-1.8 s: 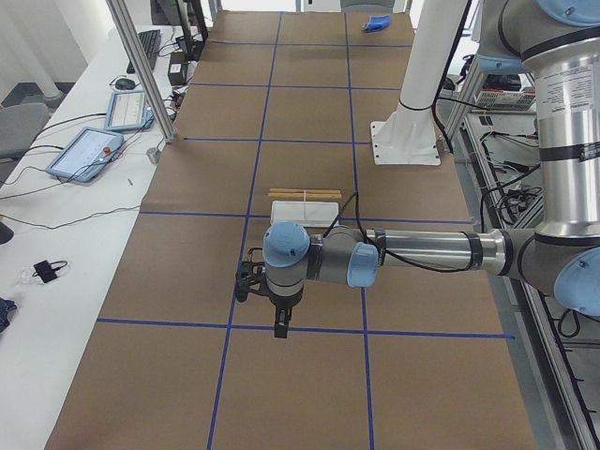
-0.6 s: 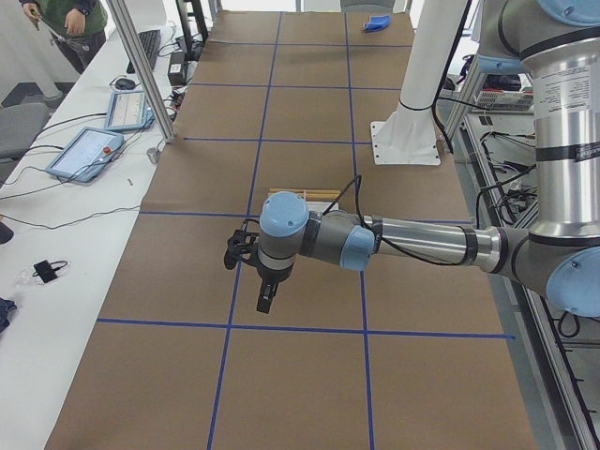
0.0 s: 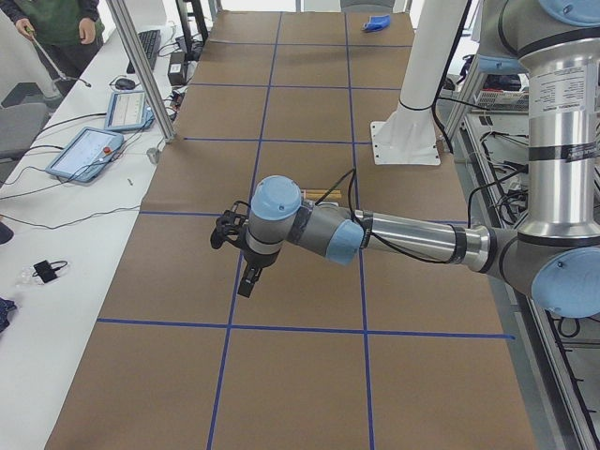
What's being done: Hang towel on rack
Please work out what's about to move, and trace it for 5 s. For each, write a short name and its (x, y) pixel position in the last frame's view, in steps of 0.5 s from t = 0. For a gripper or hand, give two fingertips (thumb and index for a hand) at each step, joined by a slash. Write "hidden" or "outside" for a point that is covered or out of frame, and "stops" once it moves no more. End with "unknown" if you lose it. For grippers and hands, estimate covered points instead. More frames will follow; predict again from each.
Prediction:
blue towel: (377, 23) (377, 23) (377, 23) (377, 23) (377, 23) (377, 23) (369, 24) (346, 21) (318, 16) (293, 21) (272, 49)
left gripper: (243, 297)/(245, 291) (234, 288)/(236, 281) (226, 278)/(228, 272) (226, 278)/(228, 272) (226, 278)/(228, 271) (226, 278)/(228, 271) (226, 278)/(228, 272) (227, 280)/(229, 273) (229, 282)/(231, 275) (228, 271)/(230, 264) (219, 224)/(221, 217)
right gripper: outside outside outside outside outside (371, 23)/(378, 22) (364, 22)/(368, 21) (339, 16)/(341, 15) (309, 9)/(311, 8) (282, 10)/(284, 9) (264, 35)/(266, 34)
hand on the left: (34, 33)/(31, 40) (60, 48)/(59, 56) (86, 64)/(85, 71) (70, 63)/(72, 70) (54, 63)/(60, 69) (39, 62)/(47, 69) (18, 95)/(24, 102) (12, 104)/(18, 112) (11, 106)/(16, 115) (10, 109)/(14, 119) (10, 113)/(13, 124)
hand on the right: (81, 37)/(84, 43) outside outside outside outside (38, 93)/(40, 104) (16, 97)/(21, 105) (10, 99)/(16, 106) (9, 101)/(14, 108) (7, 103)/(14, 112) (7, 108)/(16, 119)

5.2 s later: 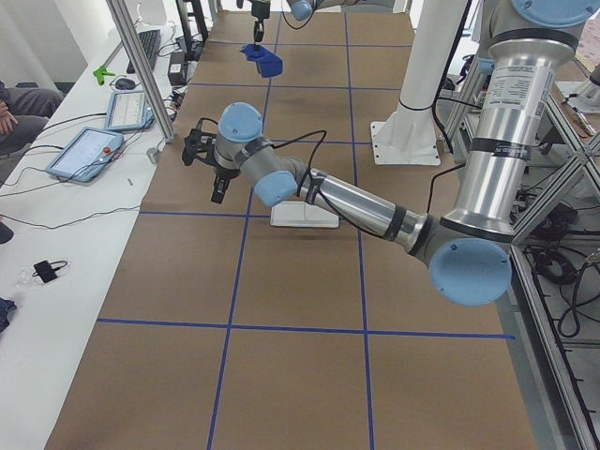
blue towel: (263, 61) hidden hidden (292, 114) (291, 114) (291, 114) (290, 114) (289, 114) (288, 113) (287, 114) (282, 120)
left gripper: (216, 203)/(217, 197) (246, 153)/(247, 147) (265, 125)/(266, 120) (277, 114)/(278, 108) (281, 111)/(282, 106) (283, 110)/(284, 104) (285, 108)/(285, 103) (283, 106)/(284, 102) (282, 104)/(282, 102) (280, 104)/(280, 102) (275, 107)/(275, 105)
right gripper: (257, 45)/(259, 44) (273, 68)/(275, 66) (284, 82)/(286, 80) (291, 90)/(293, 88) (292, 91)/(293, 89) (292, 91)/(293, 89) (292, 91)/(294, 89) (292, 90)/(294, 87) (292, 89)/(294, 86) (291, 86)/(293, 83) (285, 76)/(286, 74)

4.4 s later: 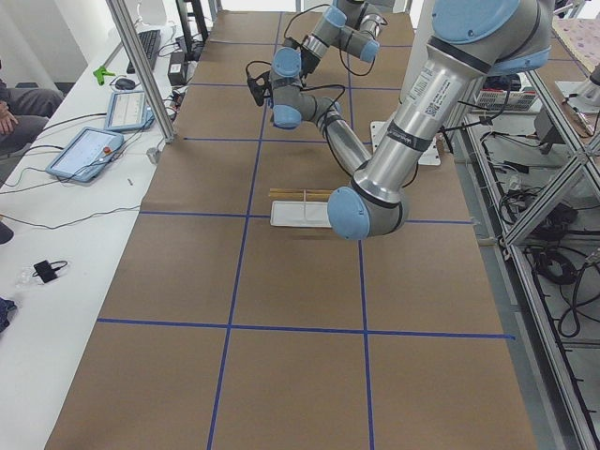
blue towel: (288, 112) (283, 118) (279, 124) (279, 138) (284, 162) (287, 174) hidden hidden hidden hidden (284, 199)
left gripper: (281, 103)/(281, 101) (276, 106)/(276, 105) (271, 110)/(272, 108) (271, 124)/(271, 122) (276, 150)/(277, 149) (278, 175)/(279, 172) (278, 196)/(279, 192) (278, 218)/(279, 212) (271, 236)/(272, 229) (262, 251)/(262, 245) (255, 283)/(256, 276)
right gripper: (292, 88)/(294, 85) (286, 79)/(288, 76) (280, 70)/(282, 67) (272, 60)/(274, 57) (262, 49)/(263, 46) (258, 42)/(259, 39) (260, 39)/(261, 35) (263, 35)/(264, 31) (267, 32)/(268, 28) (272, 28)/(273, 25) (275, 26)/(276, 23)

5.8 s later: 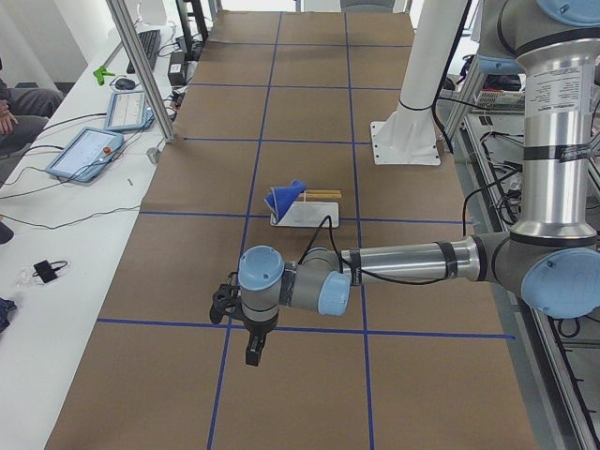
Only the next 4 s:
left gripper: (251, 367)/(253, 359) (256, 354)/(258, 347) (261, 341)/(262, 335) (265, 335)/(265, 329) stops

